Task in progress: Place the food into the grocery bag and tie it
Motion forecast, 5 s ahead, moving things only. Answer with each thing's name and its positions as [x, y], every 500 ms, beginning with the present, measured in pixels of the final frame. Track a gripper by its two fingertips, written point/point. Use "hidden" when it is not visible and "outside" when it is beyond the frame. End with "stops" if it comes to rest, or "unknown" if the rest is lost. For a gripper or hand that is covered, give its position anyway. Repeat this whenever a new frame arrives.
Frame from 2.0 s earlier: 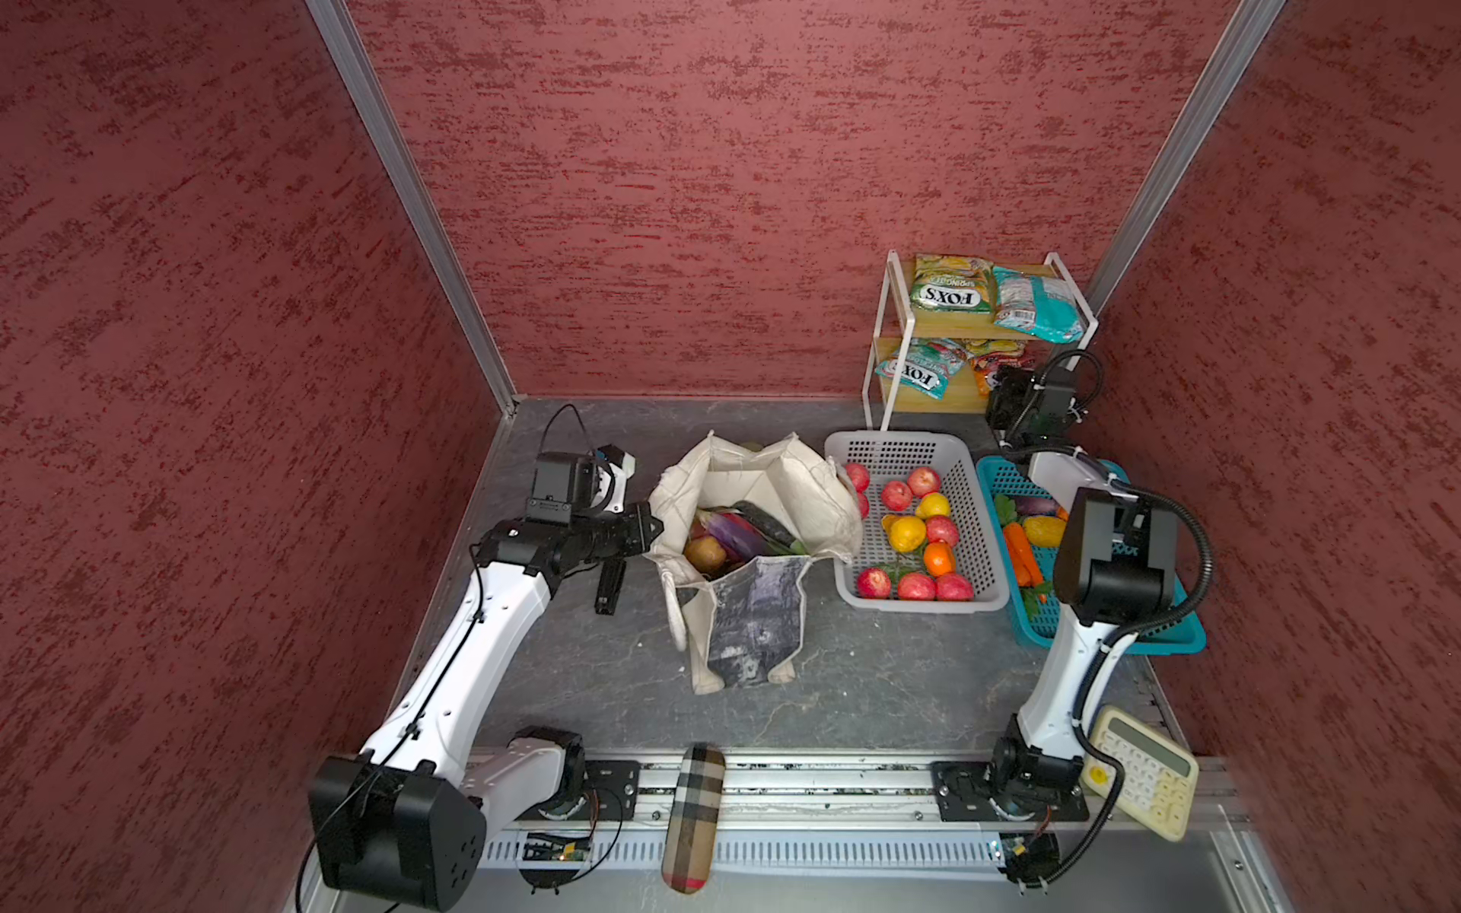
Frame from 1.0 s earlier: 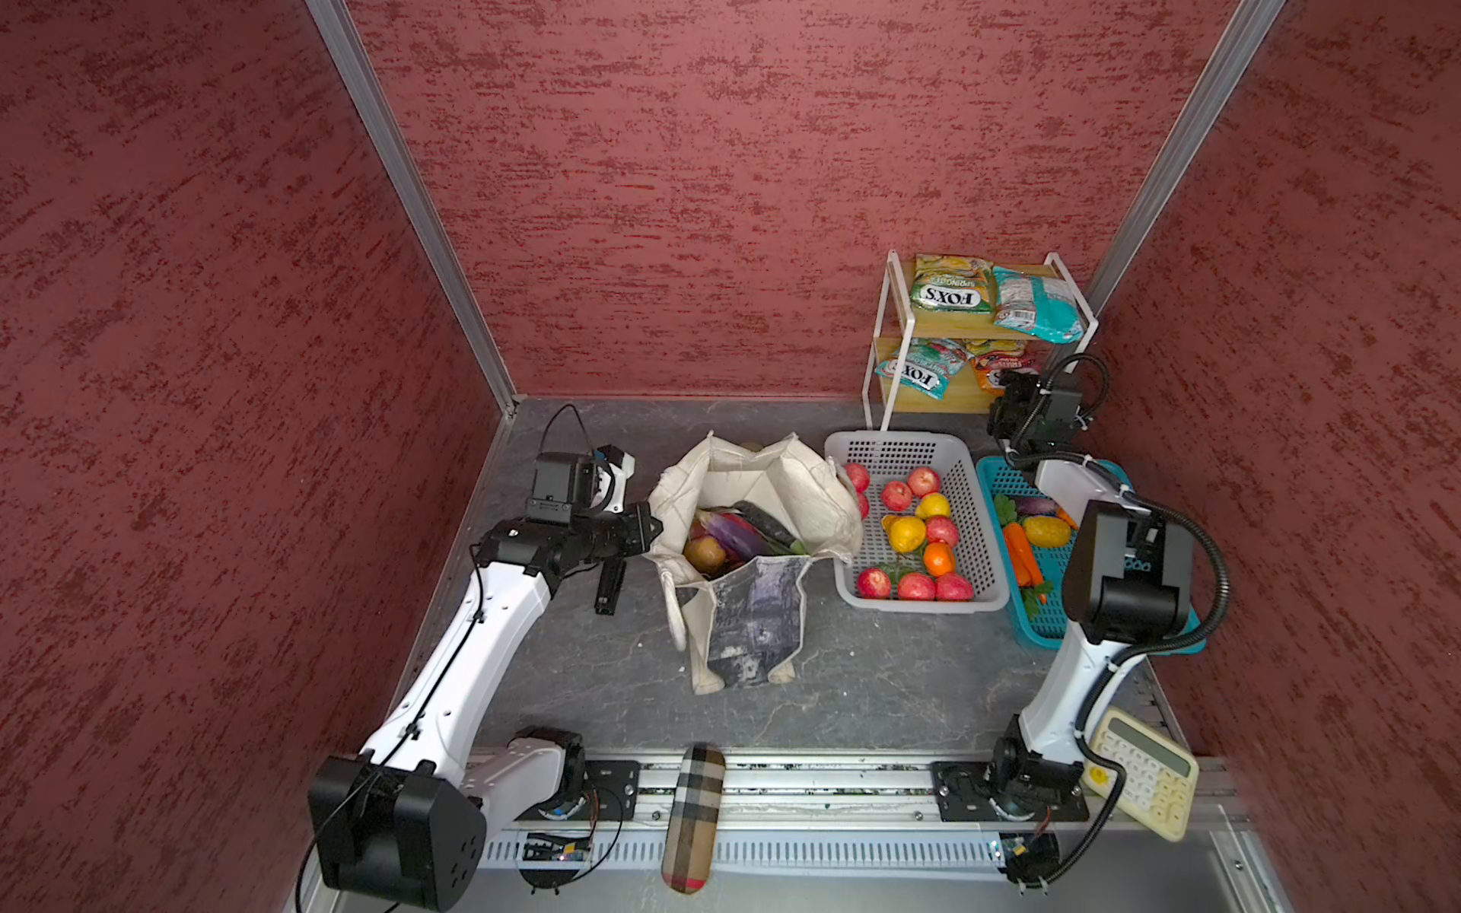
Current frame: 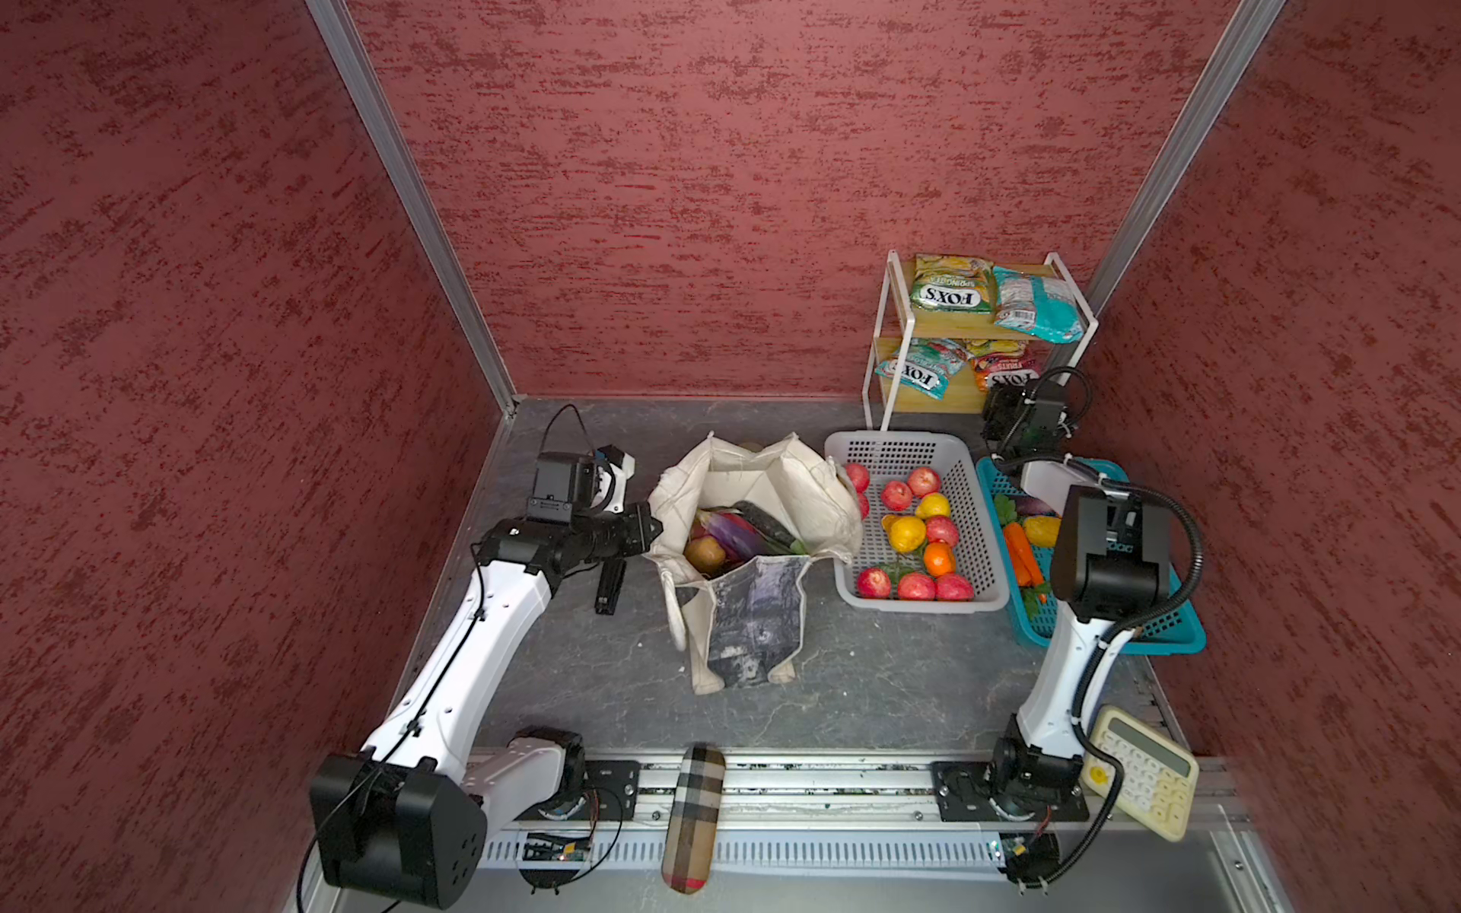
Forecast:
orange candy packet: [1000, 365] [1013, 365] [998, 381] [977, 406] [953, 430] [875, 454] [766, 478] [727, 512] [733, 530] [755, 547] [740, 550]
robot's left gripper: [660, 528]/[661, 528] [660, 528]/[661, 528] [660, 528]/[661, 528] [660, 528]/[661, 527] [661, 527]/[662, 527] [666, 521]/[667, 521] [666, 519]/[667, 519] [667, 517]/[667, 517] [667, 516]/[668, 516] [674, 494]/[674, 494] [659, 500]/[660, 499]
robot's right gripper: [998, 389]/[998, 389] [1024, 354]/[1024, 355] [1010, 370]/[1010, 371] [1036, 381]/[1035, 381] [993, 404]/[993, 405] [876, 426]/[876, 427] [751, 472]/[752, 472] [711, 492]/[723, 500] [714, 462]/[734, 474] [822, 377]/[846, 393] [996, 307]/[1022, 334]

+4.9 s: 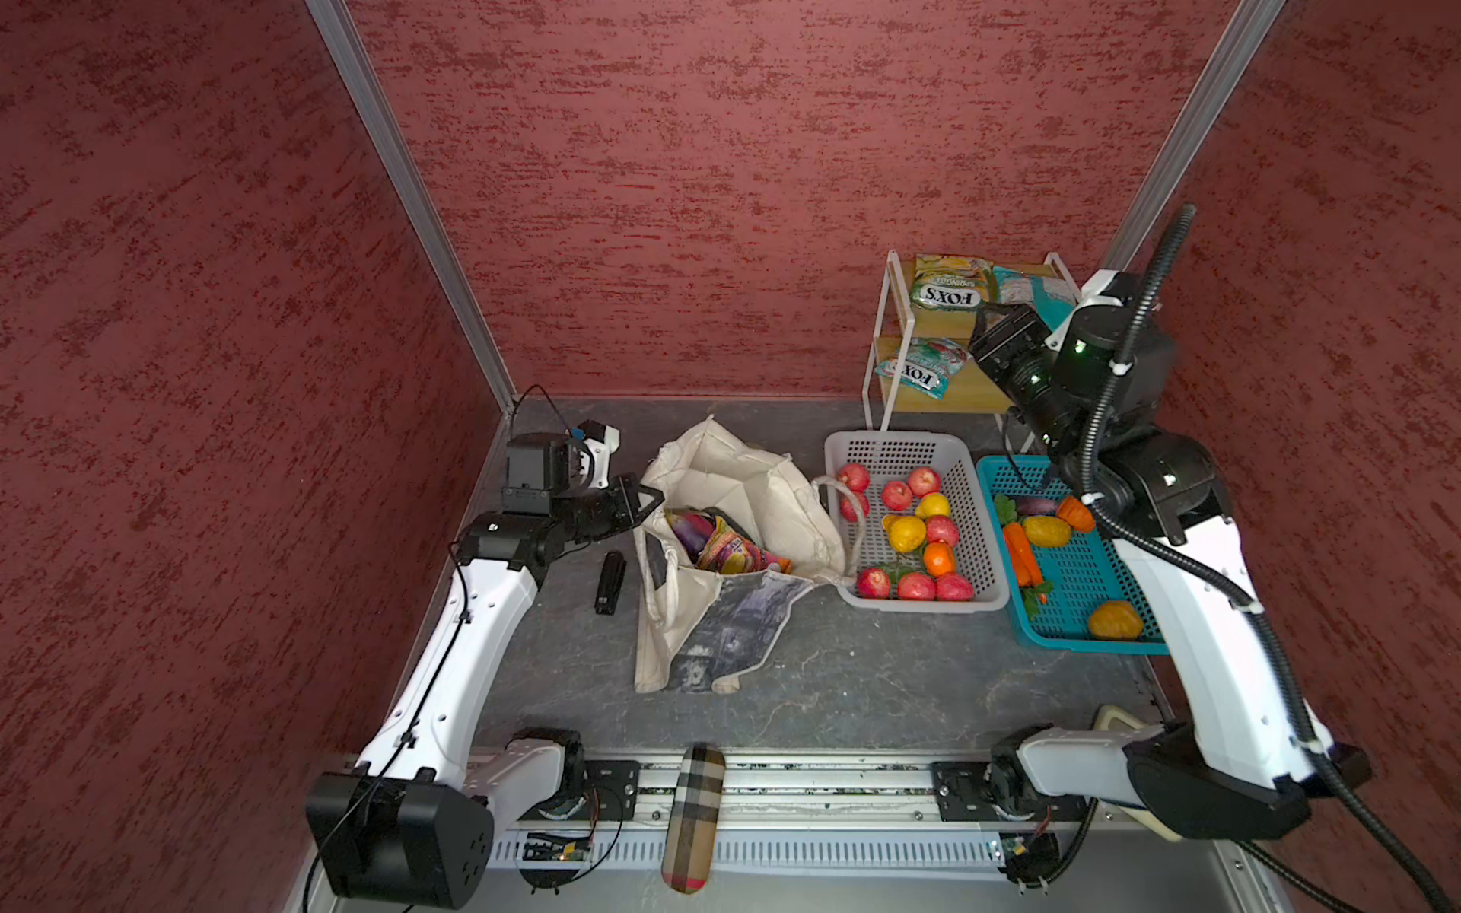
green and yellow candy packet: [952, 285] [952, 285] [952, 285] [952, 285] [952, 283] [950, 279] [962, 247] [987, 260] [933, 348] [751, 475] [699, 502]
robot's right gripper: [985, 308]/[1010, 335] [994, 308]/[1017, 335] [971, 300]/[987, 328] [963, 300]/[972, 327] [960, 291]/[964, 314] [959, 300]/[959, 301] [987, 205]/[987, 206] [1016, 157]/[1016, 157] [924, 323]/[924, 323] [751, 442]/[751, 443] [697, 474]/[697, 475]

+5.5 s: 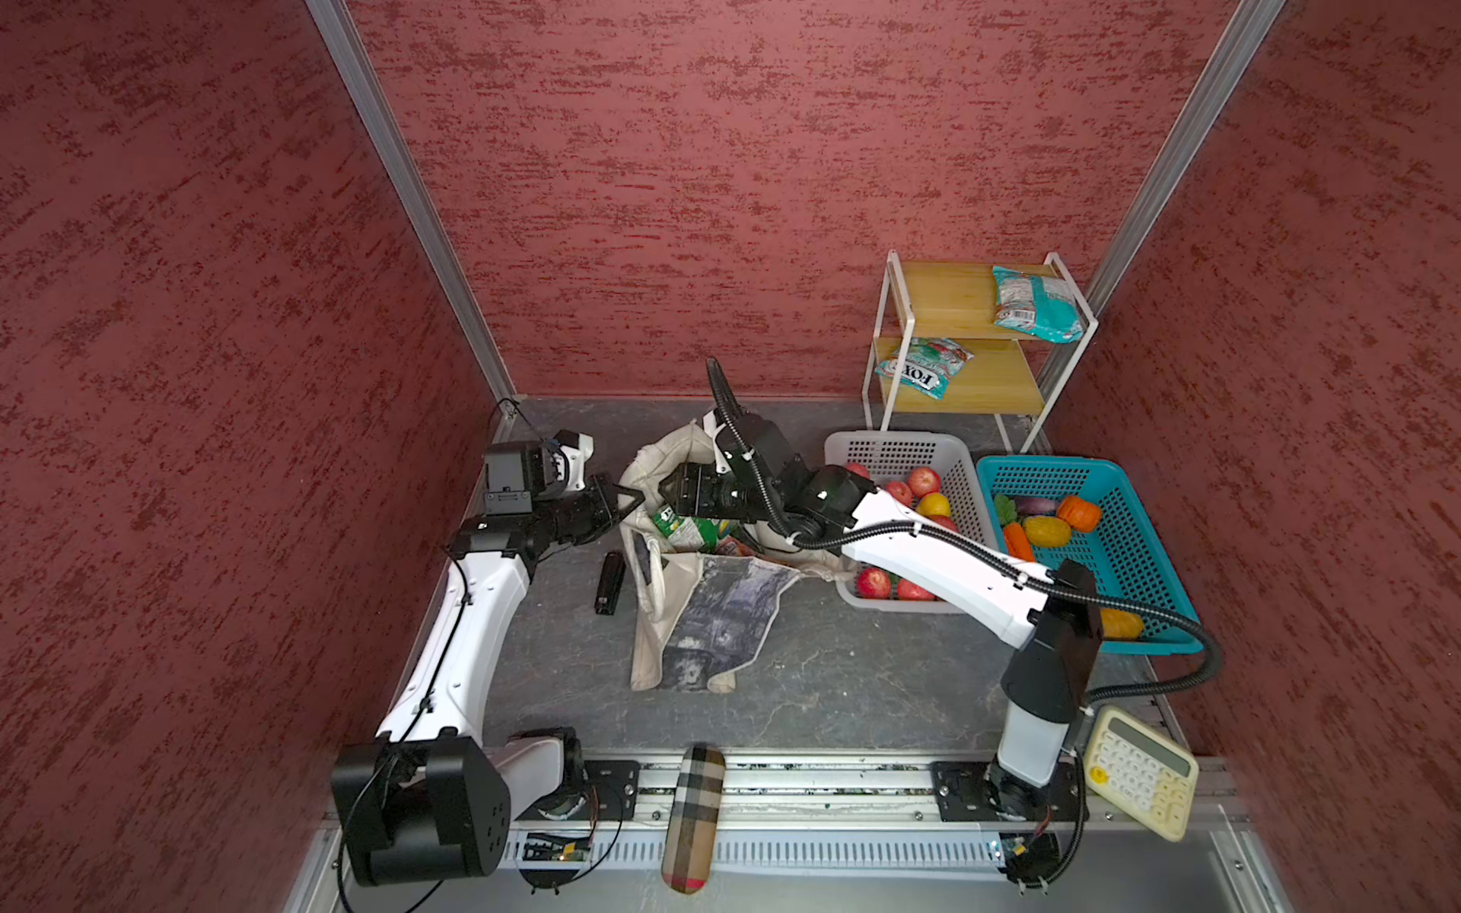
cream canvas grocery bag: [721, 555] [721, 555] [721, 555] [721, 555] [721, 555] [703, 525] stops
robot's left gripper: [642, 497]/[642, 497] [641, 497]/[642, 497] [641, 497]/[642, 497] [641, 497]/[642, 497] [641, 497]/[642, 497] [641, 487]/[641, 487] [629, 472]/[629, 472] [657, 459]/[657, 459] [644, 482]/[644, 482] [646, 485]/[648, 484] [631, 479]/[646, 473]
robot's right gripper: [661, 489]/[700, 491] [767, 458]/[825, 468] [837, 535]/[866, 552] [824, 541]/[841, 552] [820, 547]/[829, 553] [779, 492]/[780, 492] [788, 454]/[788, 454] [781, 461]/[782, 461] [779, 471]/[779, 471] [776, 475]/[777, 476] [767, 471]/[787, 476]

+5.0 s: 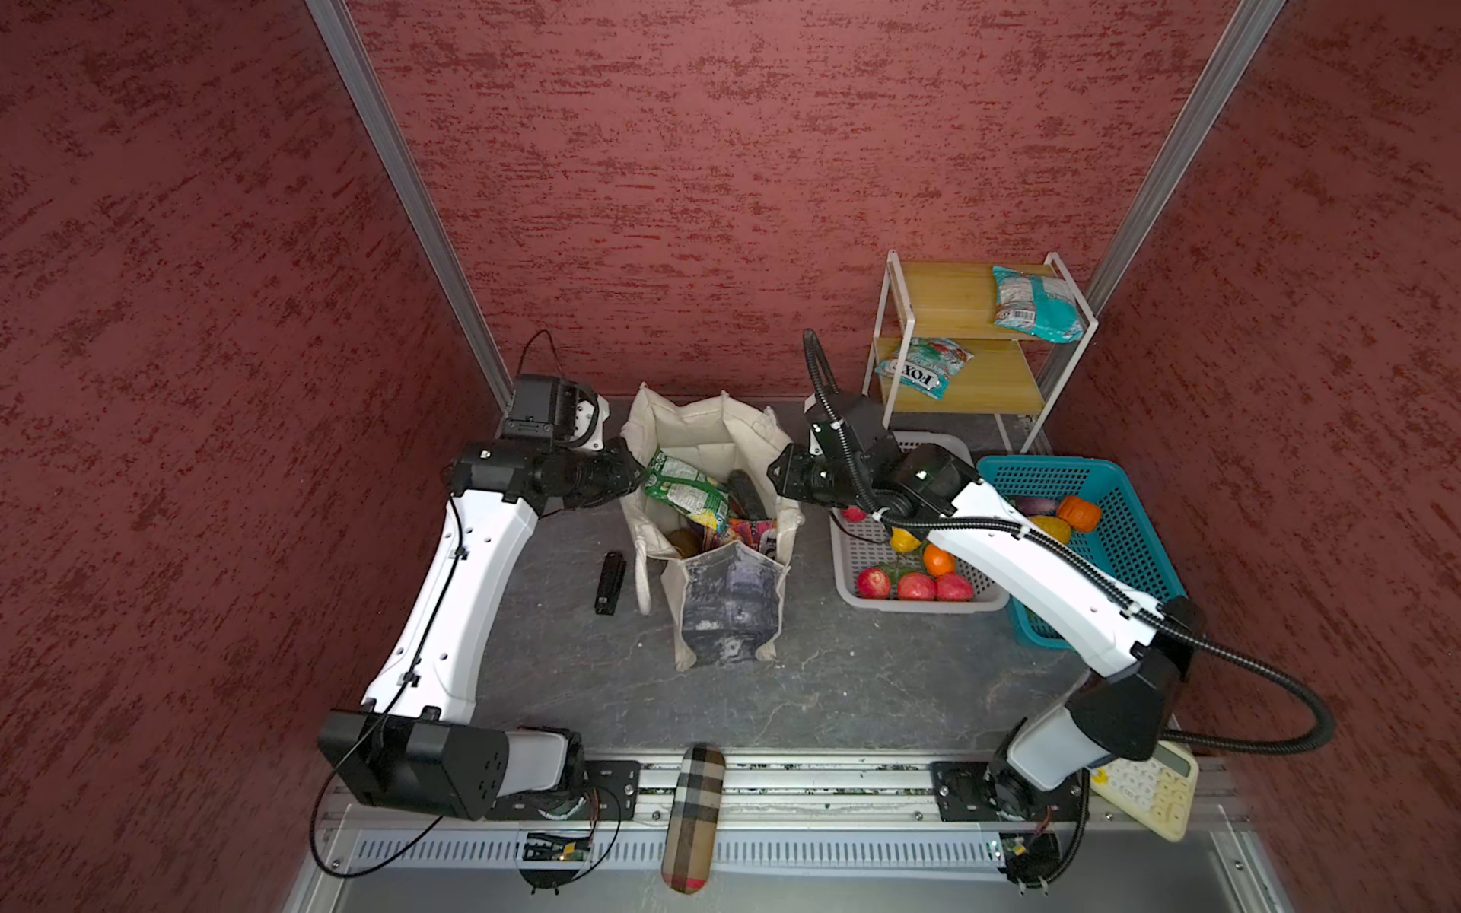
robot's left gripper: [632, 479]/[646, 474] [607, 475]/[638, 463] [553, 485]/[578, 468] [599, 567]/[609, 546] [626, 568]/[637, 549] [619, 550]/[621, 547] [583, 516]/[583, 513] [572, 505]/[572, 502] [569, 502]/[569, 499] [566, 496]/[566, 493] [556, 463]/[555, 459]
robot's right gripper: [767, 472]/[786, 476] [774, 466]/[799, 471] [788, 444]/[815, 450] [831, 476]/[858, 483] [855, 489]/[880, 498] [871, 498]/[891, 512] [838, 485]/[853, 507] [818, 487]/[829, 510] [795, 496]/[805, 516] [795, 496]/[797, 499] [852, 436]/[854, 439]

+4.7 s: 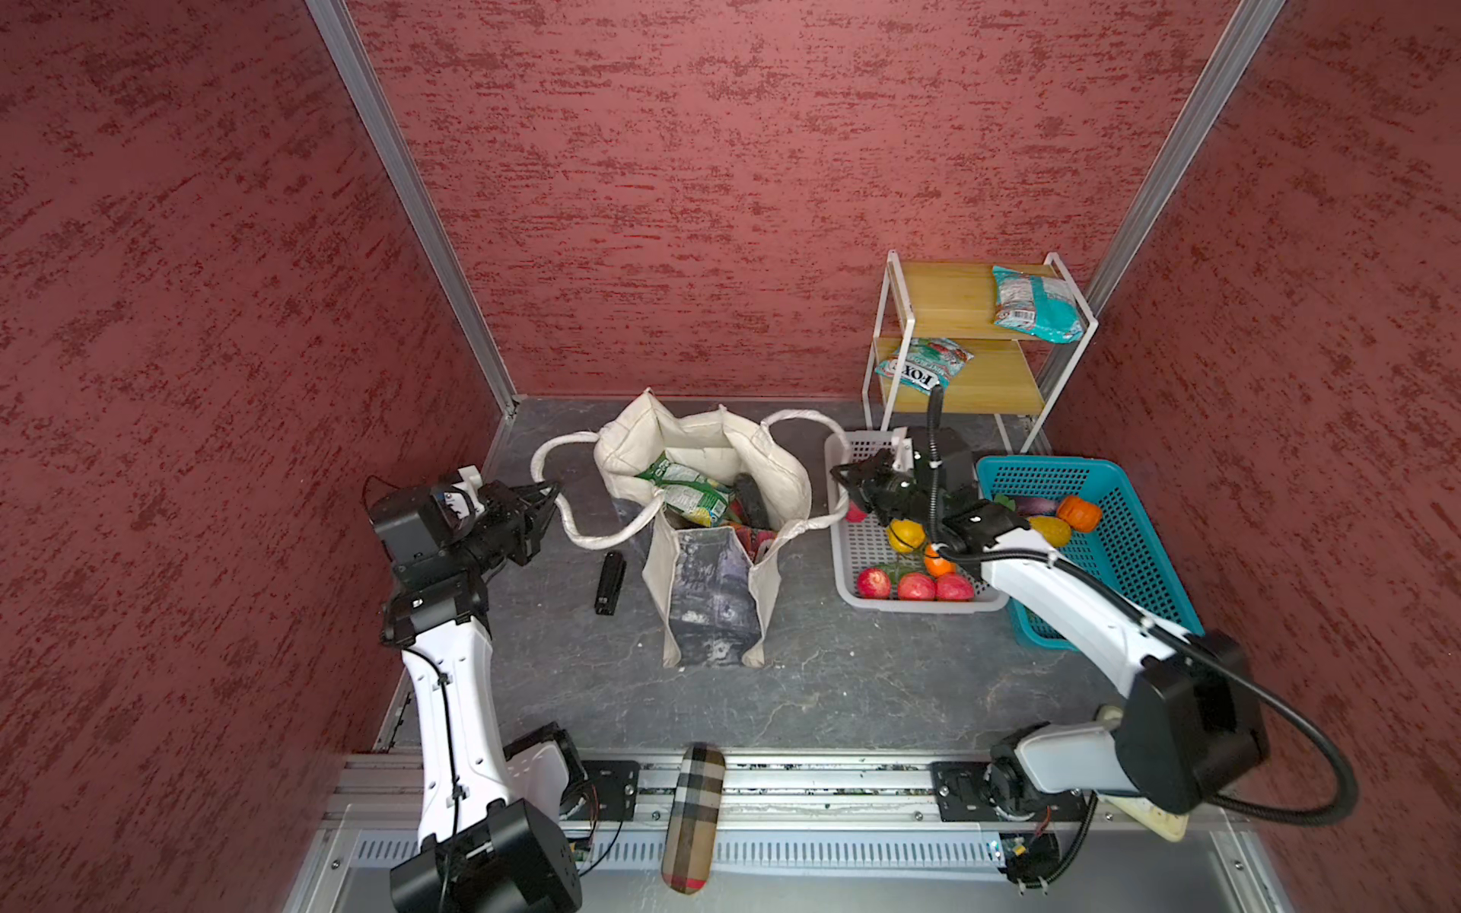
orange candy packet: [749, 541] [751, 543] [738, 550] [726, 557] [722, 560] stops
green and yellow candy packet: [683, 488] [676, 493] [688, 502] [707, 508] [704, 511] stops
robot's left gripper: [561, 486]/[561, 483] [566, 431]/[566, 428] [646, 413]/[647, 411] [673, 400]/[674, 397] [683, 406]/[688, 397] [674, 420]/[686, 400] [656, 431]/[665, 420] [651, 429]/[652, 427] [683, 403]/[684, 401] [683, 406]/[689, 397] [652, 429]/[679, 402]
robot's right gripper: [830, 471]/[832, 474] [849, 438]/[851, 440] [756, 420]/[758, 420] [686, 468]/[689, 467] [672, 469]/[674, 467] [664, 465]/[666, 464] [662, 465]/[664, 464] [666, 482]/[668, 481] [665, 481]/[667, 480] [663, 476]/[664, 474] [665, 467]/[666, 465]

